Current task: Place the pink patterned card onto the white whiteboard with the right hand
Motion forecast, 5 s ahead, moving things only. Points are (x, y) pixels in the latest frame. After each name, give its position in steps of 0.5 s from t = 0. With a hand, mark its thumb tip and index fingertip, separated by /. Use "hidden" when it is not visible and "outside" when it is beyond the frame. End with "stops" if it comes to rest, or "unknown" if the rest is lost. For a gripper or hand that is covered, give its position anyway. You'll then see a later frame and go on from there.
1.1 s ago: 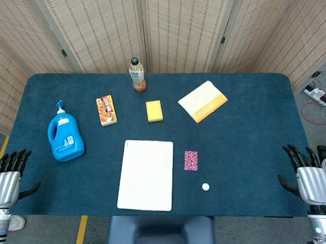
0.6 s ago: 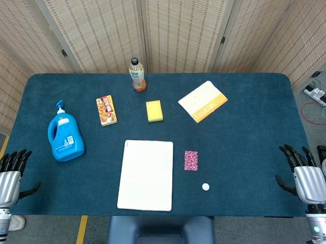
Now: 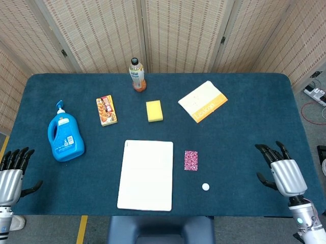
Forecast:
pink patterned card: (191, 161) (191, 161) (191, 161) (191, 161) (191, 161) (191, 161) (191, 161) (191, 161) (192, 160) (189, 160) (174, 161)
left robot hand: (42, 181)/(34, 150) (40, 182)/(32, 152) (38, 184)/(30, 154) (38, 185)/(30, 156) stops
right robot hand: (257, 173)/(255, 145) (226, 170)/(215, 147) (203, 164)/(194, 148) (188, 157)/(184, 147) (183, 157)/(177, 149) (181, 159)/(174, 151) (183, 159)/(178, 151) (184, 159)/(180, 153) (184, 159)/(180, 154) (182, 158)/(180, 154) (167, 160)/(163, 157)

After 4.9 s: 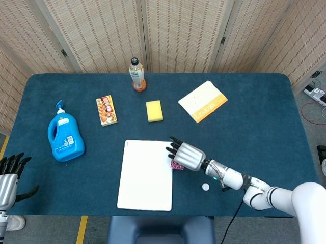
pink patterned card: (178, 160) (161, 164) stops
small white round magnet: (206, 187) hidden (206, 187) (206, 187) (206, 187) (206, 187) (206, 187) (206, 187) (205, 187) (196, 181) hidden
right robot hand: (171, 158)/(168, 156) (154, 164)/(150, 162) (158, 164)/(150, 158) (197, 178)/(191, 174) (204, 187)/(201, 183) (202, 187)/(197, 183) (202, 187)/(197, 182) (201, 187)/(197, 183) (201, 187)/(196, 183) (191, 180)/(187, 177) (170, 170)/(166, 167)

